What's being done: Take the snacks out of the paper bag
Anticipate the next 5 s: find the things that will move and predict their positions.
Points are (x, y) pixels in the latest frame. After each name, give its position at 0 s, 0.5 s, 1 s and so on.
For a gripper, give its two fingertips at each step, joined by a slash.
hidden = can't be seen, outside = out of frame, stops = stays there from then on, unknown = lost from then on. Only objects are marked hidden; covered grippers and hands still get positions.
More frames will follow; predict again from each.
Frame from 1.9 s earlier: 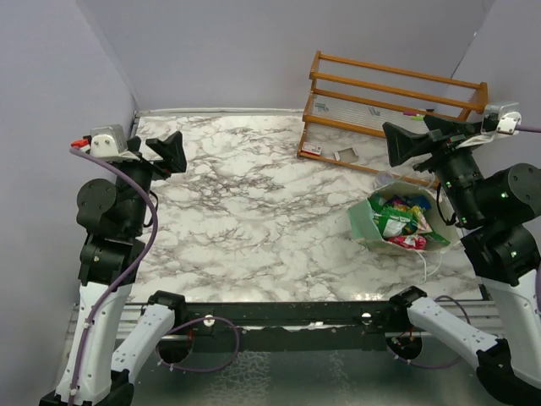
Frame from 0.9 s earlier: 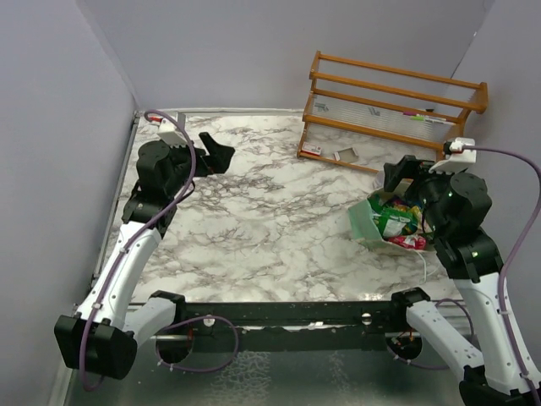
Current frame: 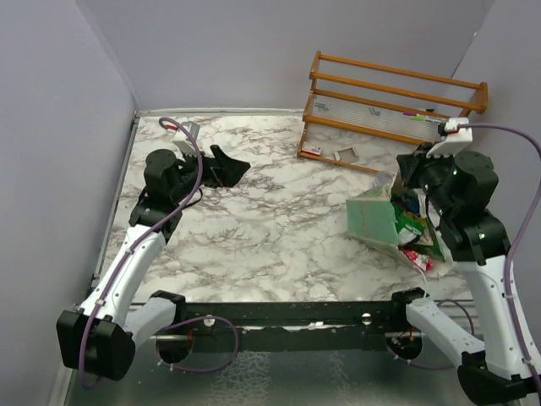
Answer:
green paper bag: (395, 224) (328, 177) (321, 173) (326, 178) (326, 185) (314, 190) (313, 192) (311, 195) (310, 193) (308, 190) (307, 189)
green and yellow snack packet: (416, 225) (352, 173) (343, 173) (353, 173) (339, 173) (331, 182) (328, 186) (325, 189) (324, 187) (320, 183) (319, 182)
green snack packet with white label: (407, 230) (344, 186) (339, 184) (350, 180) (343, 182) (330, 195) (325, 199) (321, 203) (318, 201) (315, 197) (314, 196)
robot's left gripper: (227, 161)/(249, 164) (259, 190)/(276, 193) (313, 232)/(332, 246) (336, 224)/(356, 243) (298, 182)/(324, 201) (288, 163)/(311, 172) (292, 151)/(308, 156) (309, 152)/(309, 152) (302, 150)/(302, 150) (291, 147)/(291, 147) (288, 147)/(289, 147)
robot's right gripper: (399, 154)/(399, 154) (368, 126)/(368, 126) (344, 124)/(344, 124) (330, 123)/(330, 123) (307, 138)/(307, 138) (301, 138)/(301, 138) (298, 142)/(298, 142) (298, 143)/(298, 143) (325, 155)/(350, 145) (362, 199)/(381, 204) (353, 227)/(360, 230)

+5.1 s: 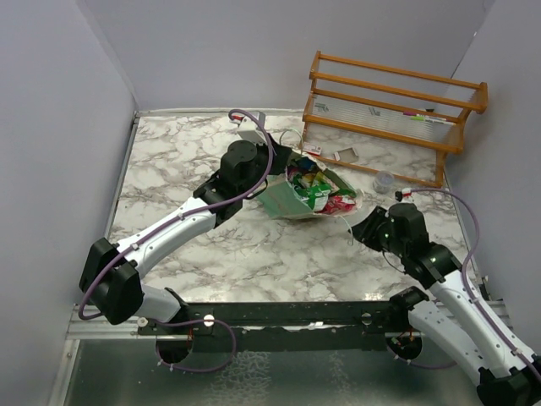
green paper bag: (307, 189) (314, 200) (319, 209) (313, 209) (323, 208) (334, 215) (333, 214) (332, 214) (332, 214) (331, 214) (327, 199)
green and yellow snack packet: (319, 182) (328, 185) (330, 184) (324, 180) (331, 184) (340, 194) (339, 193) (338, 193) (338, 193) (337, 192) (336, 175)
green snack packet with white label: (314, 195) (309, 195) (308, 199) hidden hidden (330, 205) (329, 205) (328, 204) (328, 204) (327, 204) (320, 191)
robot's left gripper: (288, 147)/(289, 147) (279, 153)/(280, 153) (271, 177)/(274, 177) (278, 170)/(279, 170) (278, 170)/(278, 170) (260, 175)/(261, 175) (262, 176)/(262, 176) (261, 177)/(261, 177) (260, 177)/(260, 177) (260, 177)/(260, 177) (268, 174)/(268, 174)
robot's right gripper: (352, 230)/(356, 232) (360, 183)/(360, 183) (350, 172)/(350, 172) (348, 161)/(348, 161) (340, 153)/(349, 152) (345, 161)/(370, 160) (374, 176)/(396, 190) (369, 166)/(380, 175) (369, 154)/(376, 159) (369, 142)/(373, 144) (366, 123)/(366, 123)

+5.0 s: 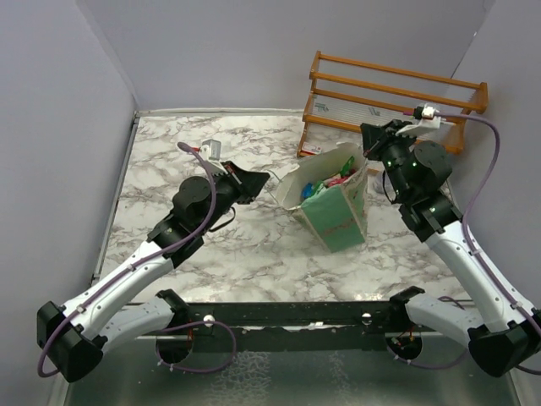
green paper bag: (327, 199) (325, 191) (315, 200) (318, 207) (320, 208) (320, 209) (323, 213) (323, 214) stops
green and yellow snack packet: (336, 175) (330, 166) (316, 176) (313, 188) (313, 190) (314, 190) hidden hidden (314, 200) (285, 181) (241, 161)
green snack packet with white label: (320, 191) (311, 192) (295, 213) (294, 227) (294, 233) (295, 235) (298, 239) (300, 239) (306, 239) stops
purple snack packet: hidden hidden hidden (328, 183) (327, 184) (329, 187) (333, 192) stops
robot's left gripper: (268, 174)/(268, 174) (276, 188)/(277, 188) (225, 176)/(247, 180) (276, 188)/(284, 191) (312, 203)/(317, 206) (314, 191)/(323, 194) (306, 196)/(322, 201) (310, 194)/(321, 197) (314, 196)/(315, 196) (302, 186)/(303, 186) (236, 153)/(237, 154)
robot's right gripper: (366, 123)/(366, 123) (328, 124)/(328, 124) (309, 145)/(309, 145) (324, 154)/(324, 154) (324, 155)/(324, 155) (325, 155)/(325, 155) (327, 157)/(327, 157) (327, 158)/(327, 158) (330, 161)/(330, 161) stops

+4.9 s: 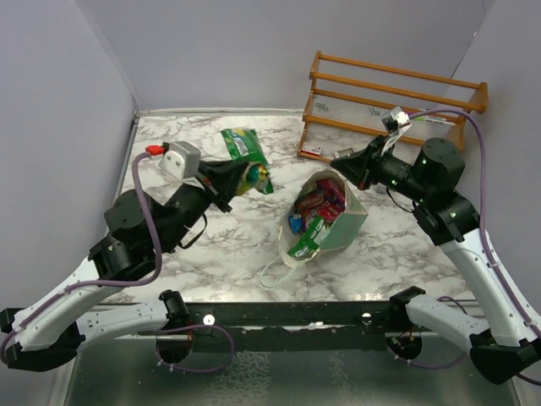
green and yellow snack packet: (248, 161) (191, 165) (191, 171) (186, 177) stops
green snack packet with white label: (309, 238) (309, 236) (309, 236) (309, 235) (309, 234) (309, 234) (311, 231) (314, 228) (314, 230) (313, 233) hidden
robot's left gripper: (247, 159)/(248, 160) (205, 168)/(206, 168) (198, 151)/(198, 151) (182, 162)/(183, 162) (187, 148)/(208, 149) (248, 176)/(263, 184) (271, 182)/(284, 189) (302, 213)/(319, 225) (300, 225)/(311, 235) (303, 222)/(318, 234) (313, 231)/(330, 246)
robot's right gripper: (333, 161)/(333, 161) (333, 162)/(333, 162) (333, 162)/(333, 162) (333, 162)/(333, 162) (332, 163)/(332, 163) (331, 163)/(331, 163) (326, 155)/(326, 155) (327, 159)/(327, 159) (328, 162)/(328, 162) (330, 169)/(330, 169) (326, 170)/(326, 170)

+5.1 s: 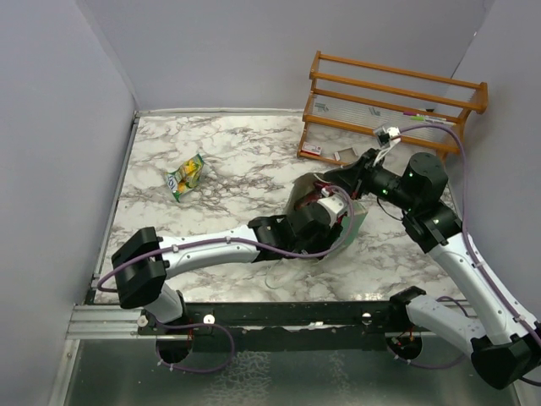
green paper bag: (326, 215) (327, 209) (332, 213) (337, 212) (338, 211) (338, 211) (338, 211) (336, 212) (337, 211) (334, 213) (331, 221)
green snack packet with white label: hidden hidden hidden (321, 161) (256, 120) (220, 112) hidden hidden (220, 170) (211, 179) (209, 179)
purple snack packet: (330, 195) (333, 188) (355, 199) (351, 196) (352, 195) (352, 195) (352, 196) (351, 197) (351, 196) (347, 200) (343, 204)
robot's left gripper: (317, 233)/(330, 244) (331, 227)/(334, 230) (321, 213)/(324, 216) (302, 167)/(305, 170) (240, 130)/(245, 132) (221, 119)/(224, 119) (202, 152)/(204, 152) (206, 165)/(209, 165) (220, 167)/(221, 167) (198, 173)/(224, 173) (241, 160)/(263, 174)
robot's right gripper: (325, 173)/(325, 173) (335, 165)/(335, 165) (348, 155)/(348, 155) (359, 156)/(359, 156) (357, 155)/(357, 155) (354, 156)/(354, 156) (350, 156)/(350, 156) (353, 161)/(353, 161) (352, 164)/(352, 164) (336, 185)/(336, 185) (333, 192)/(333, 192)

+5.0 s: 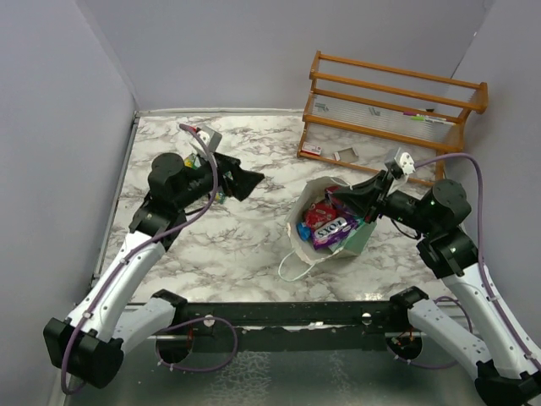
green paper bag: (330, 222) (333, 225) (334, 230) (335, 237) (338, 233) (335, 237) (339, 225) (342, 217) (342, 226) stops
purple snack packet: (343, 204) (343, 207) (344, 212) (347, 218) hidden (347, 217) (331, 197) (308, 160) (256, 126) (244, 140) (230, 167)
robot's left gripper: (243, 161)/(264, 175) (320, 208)/(326, 240) (330, 211)/(329, 232) (347, 198)/(344, 220) (353, 198)/(350, 211) (339, 205)/(339, 205) (328, 196)/(328, 196) (289, 154)/(290, 155) (227, 126)/(228, 126) (208, 132)/(209, 132) (217, 160)/(224, 160)
robot's right gripper: (333, 192)/(333, 192) (334, 190)/(334, 190) (335, 191)/(335, 191) (337, 192)/(337, 192) (337, 192)/(337, 192) (342, 188)/(342, 188) (354, 176)/(354, 176) (352, 168)/(352, 168) (364, 171)/(364, 171) (369, 170)/(369, 170) (356, 180)/(356, 180)

